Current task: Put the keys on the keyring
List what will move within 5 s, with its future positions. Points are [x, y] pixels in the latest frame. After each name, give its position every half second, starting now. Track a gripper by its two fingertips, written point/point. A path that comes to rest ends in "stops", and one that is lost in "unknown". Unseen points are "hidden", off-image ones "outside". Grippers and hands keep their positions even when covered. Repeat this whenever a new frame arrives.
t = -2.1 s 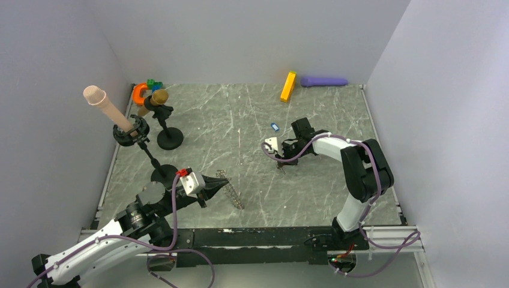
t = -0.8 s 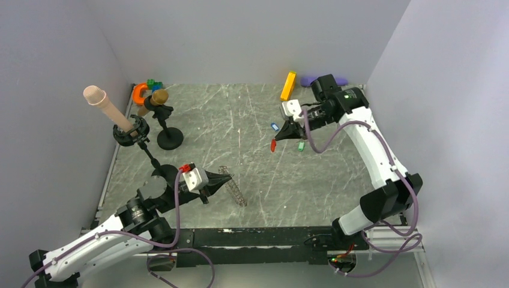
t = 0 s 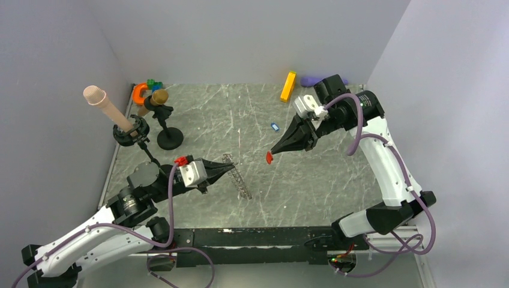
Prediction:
key with red tag: [270, 157] [277, 173] [295, 181] [282, 176] [278, 173] stops
metal keyring with chain of rings: [237, 177] [231, 181] [224, 187] stops
robot's left gripper: [234, 165]/[234, 165] [229, 171]/[229, 171] [222, 178]/[222, 178] stops
robot's right gripper: [271, 152]/[271, 152] [279, 171]/[279, 171] [298, 180]/[298, 180] [286, 177]/[286, 177] [282, 176]/[282, 176] [281, 176]/[281, 176] [281, 176]/[281, 176] [281, 178]/[281, 177] stops

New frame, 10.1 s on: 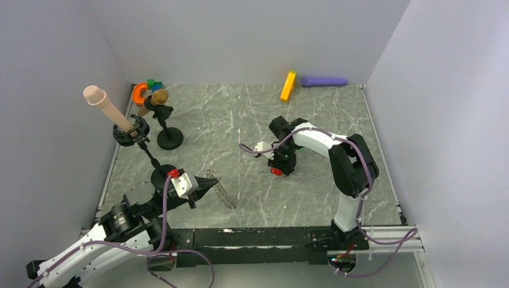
key with red tag: [278, 173] [278, 173] [278, 173] [278, 173] [278, 173] [278, 173] [278, 173] [278, 171] [275, 156] [276, 151] [271, 159]
robot's right gripper: [287, 175]/[287, 170] [293, 176]/[294, 170] [286, 175]/[286, 168] [285, 176]/[285, 170] [285, 176]/[285, 172] [284, 175]/[284, 171] [283, 174]/[283, 174] [283, 174]/[283, 174] [277, 151]/[277, 151] [275, 148]/[275, 148] [271, 160]/[271, 160]

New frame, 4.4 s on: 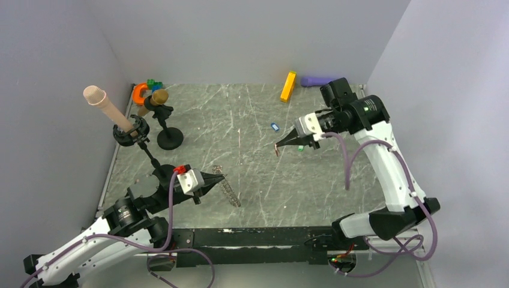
key with red tag: [277, 150] [272, 158] [268, 162] [265, 160] [268, 165] [292, 179] [290, 180] [281, 176] stops
metal keyring with chain of rings: [227, 186] [225, 186] [224, 185] [224, 185] [223, 186] [220, 191] [217, 192] stops
robot's left gripper: [224, 176]/[224, 176] [223, 176]/[223, 176] [222, 175]/[222, 175] [222, 175]/[222, 175] [221, 177]/[221, 177] [217, 182]/[217, 182] [214, 182]/[214, 182] stops
robot's right gripper: [276, 146]/[276, 146] [271, 159]/[271, 159] [271, 161]/[271, 161] [267, 156]/[267, 156] [270, 162]/[270, 162] [295, 178]/[295, 178] [293, 175]/[293, 175] [281, 172]/[281, 172] [278, 172]/[278, 172] stops

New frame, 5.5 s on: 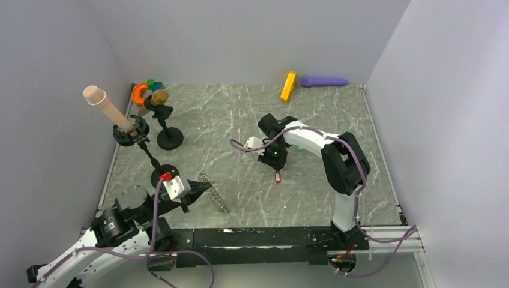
robot's right gripper: [278, 170]/[278, 167] [282, 168]/[283, 163] [278, 169]/[279, 163] [278, 174]/[279, 168] [277, 173]/[278, 168] [277, 173]/[278, 169] [277, 172]/[277, 170] [277, 172]/[277, 170] [277, 173]/[278, 169] [278, 171]/[278, 171] [270, 160]/[270, 160]

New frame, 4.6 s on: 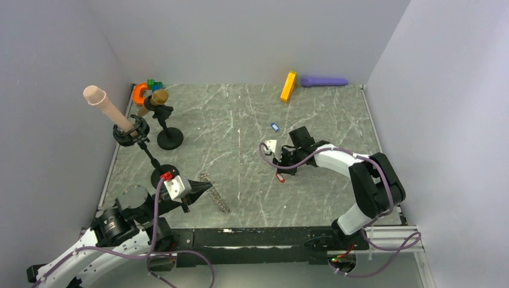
key with red tag: [280, 177] [269, 165] [260, 171] [254, 184] [251, 180] [247, 174] [240, 170] [238, 173] [235, 175] [232, 176] [229, 177]
metal keyring with chain of rings: [215, 193] [215, 193] [218, 192] [219, 189] [219, 186] [224, 183] [226, 184] [225, 186] [223, 187] stops
robot's left gripper: [212, 183]/[212, 183] [213, 183]/[213, 183] [216, 181]/[216, 181] [216, 180]/[216, 180] [215, 176]/[215, 176] [221, 175]/[221, 175] [223, 171]/[223, 171] [219, 180]/[219, 180] stops
robot's right gripper: [278, 172]/[278, 172] [267, 157]/[267, 157] [264, 152]/[264, 152] [263, 178]/[263, 178] [251, 172]/[251, 172] [249, 171]/[249, 171] [240, 166]/[240, 166] [242, 172]/[242, 172] [237, 169]/[237, 169] [232, 175]/[232, 175] [228, 173]/[228, 173]

